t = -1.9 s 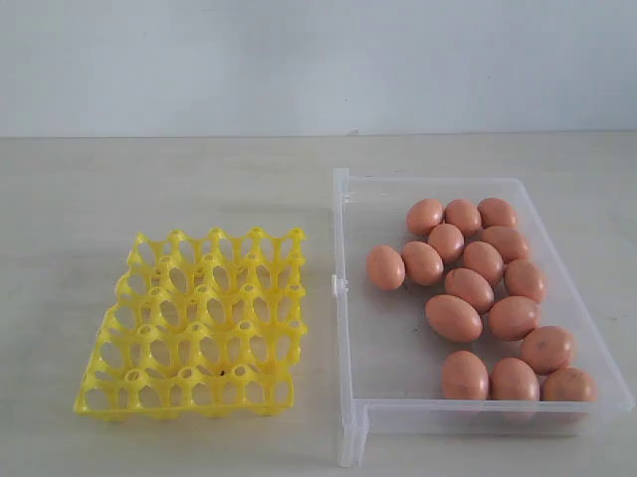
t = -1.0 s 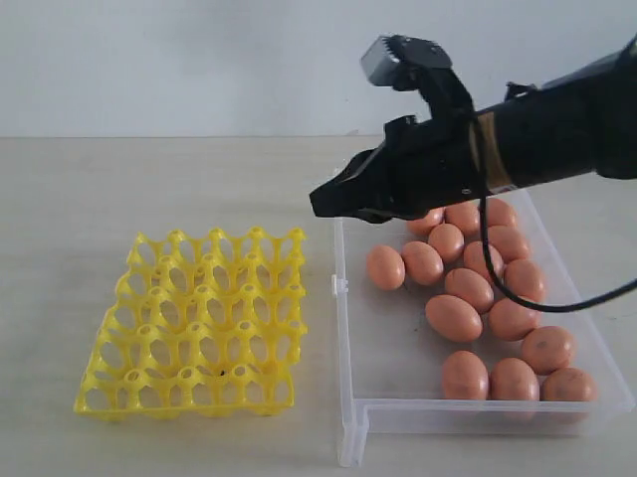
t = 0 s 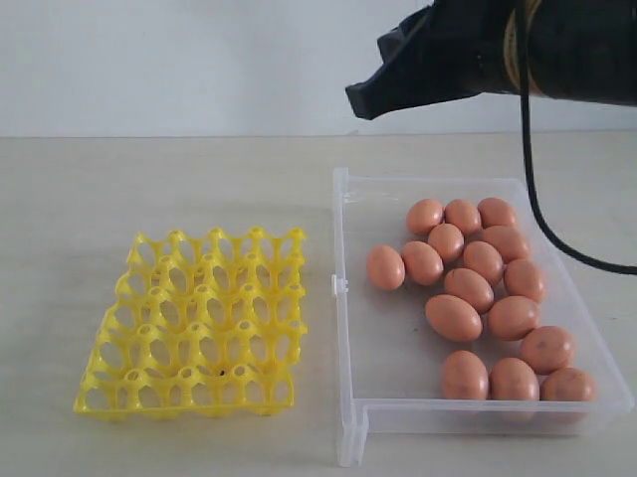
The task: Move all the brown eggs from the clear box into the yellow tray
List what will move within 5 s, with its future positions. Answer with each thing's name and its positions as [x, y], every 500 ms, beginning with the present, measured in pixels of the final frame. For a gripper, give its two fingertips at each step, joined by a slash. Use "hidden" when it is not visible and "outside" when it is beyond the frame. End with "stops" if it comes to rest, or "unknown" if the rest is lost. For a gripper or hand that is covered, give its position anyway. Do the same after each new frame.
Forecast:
robot's right gripper: [395, 38]/[396, 38] [321, 148]/[321, 148] [313, 192]/[315, 191] [320, 256]/[348, 235] [338, 160]/[338, 159] [352, 159]/[352, 159] stops

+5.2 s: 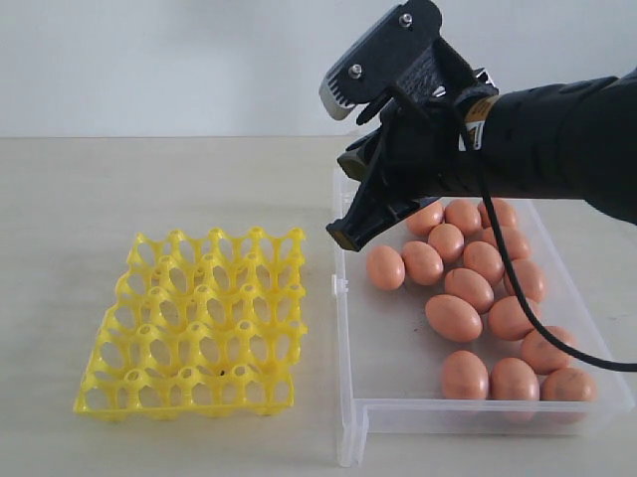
brown egg: [385, 267] [385, 267] [385, 267] [385, 267] [385, 267] [387, 268] [388, 269] [387, 270] [388, 270] [378, 261] [362, 233]
robot's right gripper: [352, 160]/[352, 160] [352, 160]/[352, 160] [363, 61]/[363, 61] [385, 160]/[393, 155] [384, 253]/[412, 243] [372, 239]/[407, 225] [371, 259]/[404, 246] [368, 273]/[403, 263] [367, 273]/[402, 263] [372, 272]/[397, 261] [345, 223]/[368, 209]

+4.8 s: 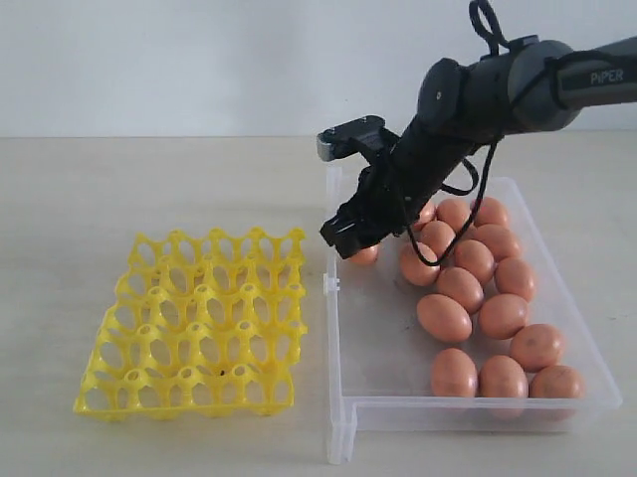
brown egg: [362, 246] [362, 213] [349, 222] [353, 194] [335, 158] [311, 119] [238, 108] [128, 173] [143, 217] [142, 237] [135, 248]
brown egg: [419, 263] [411, 263] [378, 275] [389, 271] stops
brown egg: [460, 289] [458, 288] [435, 294] stops
clear plastic box: [457, 301] [454, 301] [439, 308] stops
yellow egg tray: [199, 324] [199, 324] [197, 324] [197, 324] [197, 324] [197, 324] [197, 324] [197, 324] [197, 325] [194, 329] [189, 340]
robot's right gripper: [345, 248]/[368, 236] [355, 222]/[378, 206] [341, 231]/[362, 212] [345, 204]/[367, 185] [372, 172]/[398, 156] [338, 133]/[368, 120] [234, 121]/[261, 108] [114, 179]/[141, 167] [137, 217]/[163, 205] [133, 241]/[160, 227] [122, 259]/[148, 243]

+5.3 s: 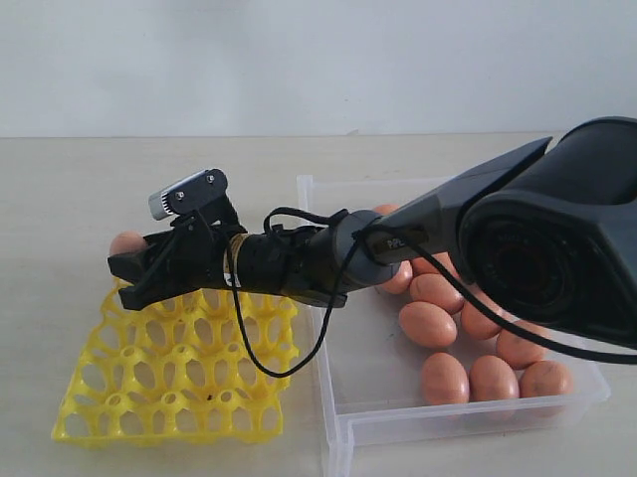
brown egg: [130, 254] [137, 251] [143, 248] stops
brown egg: [391, 270] [391, 270] [391, 270] [391, 270] [391, 270] [391, 270] [391, 270] [391, 270] [392, 271] [392, 274] [390, 251]
yellow egg tray: [185, 347] [188, 337] [191, 329] stops
robot's right gripper: [123, 261]/[149, 245] [121, 260]/[152, 242] [132, 217]/[171, 197] [214, 212]/[214, 212] [362, 149]/[362, 149] [417, 226]/[439, 211] [378, 246]/[405, 233] [380, 264]/[413, 249] [376, 269]/[408, 254] [371, 272]/[402, 257] [365, 264]/[390, 252]

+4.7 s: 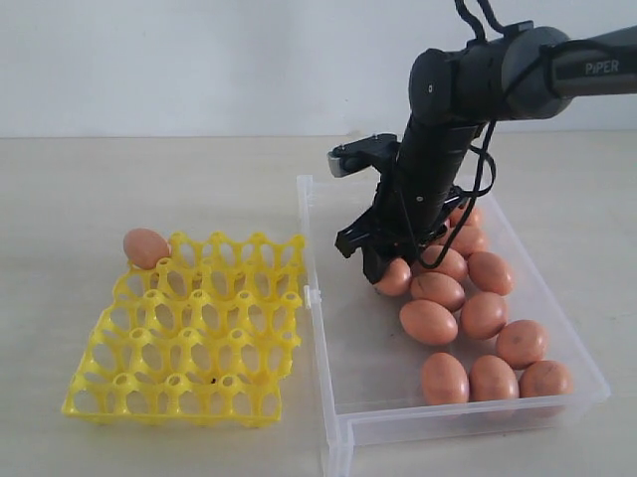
brown egg: [392, 275] [388, 235] [384, 195] [348, 168] [265, 159] [186, 184] [176, 198] [164, 235] [176, 240] [181, 242] [186, 244]
clear plastic box: [439, 308] [442, 303] [444, 299] stops
robot's right gripper: [376, 275]/[401, 263] [344, 244]/[369, 233] [390, 215]/[419, 206] [350, 180]/[378, 167] [256, 161]/[282, 148] [177, 182]/[206, 173] [167, 189]/[199, 191] [151, 236]/[184, 226] [164, 241]/[194, 227] [169, 245]/[203, 230] [189, 162]/[231, 144]

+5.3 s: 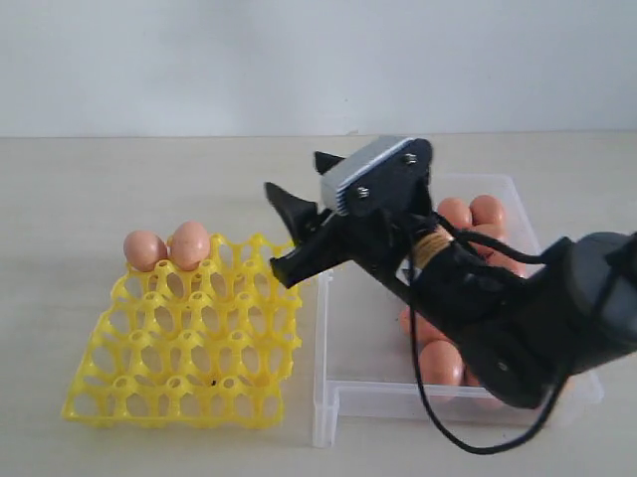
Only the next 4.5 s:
brown egg: [440, 288] [440, 288] [440, 288] [440, 288] [440, 288] [440, 288] [444, 289] [432, 269] [408, 235] [384, 202]
robot's right gripper: [279, 188]/[322, 162] [390, 245]/[390, 245] [406, 276]/[434, 256] [415, 275]/[446, 253] [414, 244]/[447, 226] [445, 285]/[471, 260] [422, 281]/[447, 258] [415, 280]/[436, 261] [389, 249]/[415, 234] [378, 198]/[409, 186]

